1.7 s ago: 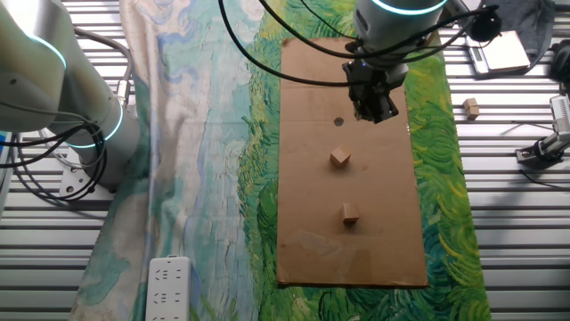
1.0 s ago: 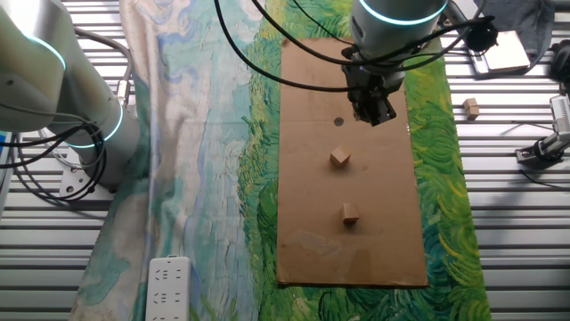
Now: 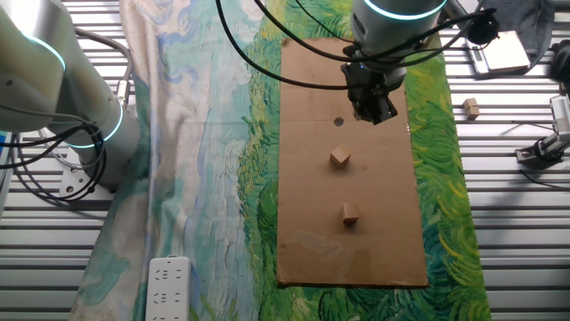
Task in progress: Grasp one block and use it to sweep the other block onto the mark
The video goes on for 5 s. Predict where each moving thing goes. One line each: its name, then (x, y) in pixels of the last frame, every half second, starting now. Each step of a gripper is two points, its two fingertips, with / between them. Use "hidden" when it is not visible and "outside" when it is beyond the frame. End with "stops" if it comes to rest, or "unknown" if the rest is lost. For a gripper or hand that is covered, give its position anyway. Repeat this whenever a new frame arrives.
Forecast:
gripper: (360, 116)/(360, 116) (360, 115)/(360, 115) (362, 126)/(362, 126) (381, 166)/(381, 166) (392, 188)/(392, 188) (388, 199)/(388, 199) stops

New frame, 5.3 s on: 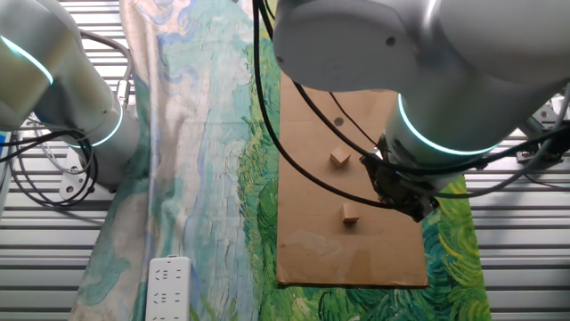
gripper: (386, 199)/(386, 199) (385, 200)/(385, 200) (386, 200)/(386, 200) (382, 198)/(382, 198) (374, 206)/(375, 207) (364, 200)/(373, 209) (353, 199)/(377, 216) (351, 201)/(376, 217) (350, 205)/(375, 219) (354, 209)/(370, 219) (357, 210)/(368, 217)

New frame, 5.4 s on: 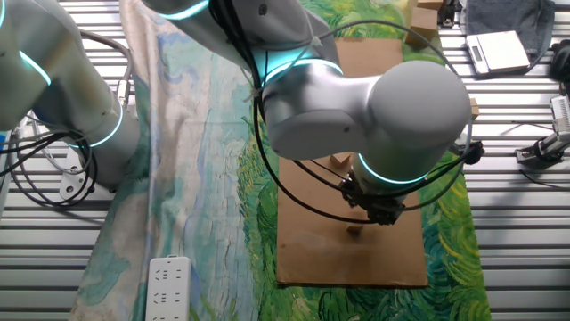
gripper: (356, 207)/(371, 217) (360, 208)/(367, 214) (363, 209)/(363, 209) (364, 210)/(364, 210) (364, 210)/(364, 210) (364, 210)/(364, 210) (364, 210)/(364, 210) (364, 210)/(364, 210) (364, 210)/(364, 210) (361, 212)/(361, 212) (352, 224)/(354, 225)

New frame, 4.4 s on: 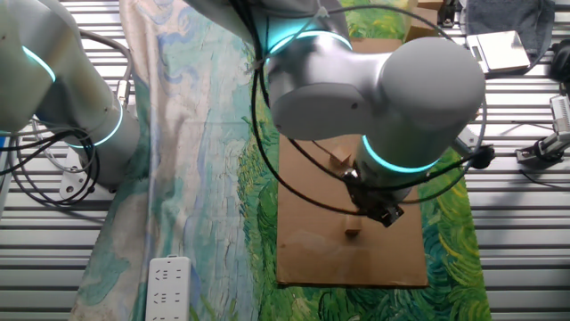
gripper: (363, 210)/(363, 210) (354, 223)/(355, 223) (347, 227)/(353, 231) (334, 227)/(365, 240) (335, 228)/(366, 240) (344, 230)/(359, 236) (351, 231)/(351, 231) (352, 229)/(352, 229) (351, 230)/(354, 231) (346, 225)/(360, 232) (349, 218)/(384, 236)

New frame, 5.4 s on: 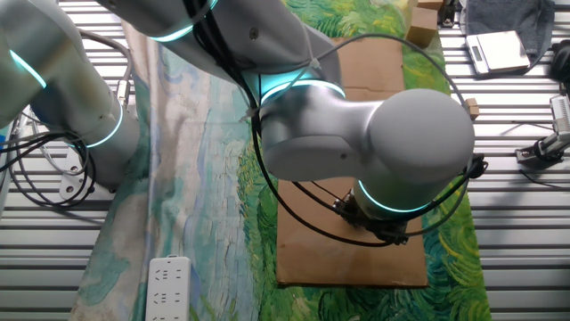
gripper: (349, 218)/(383, 236) (349, 218)/(384, 236) (349, 218)/(384, 236) (349, 218)/(384, 236) (355, 220)/(380, 238) (362, 222)/(374, 239) (365, 216)/(373, 234) (360, 210)/(368, 229) (353, 208)/(361, 227) (354, 208)/(361, 226) (356, 204)/(363, 223)

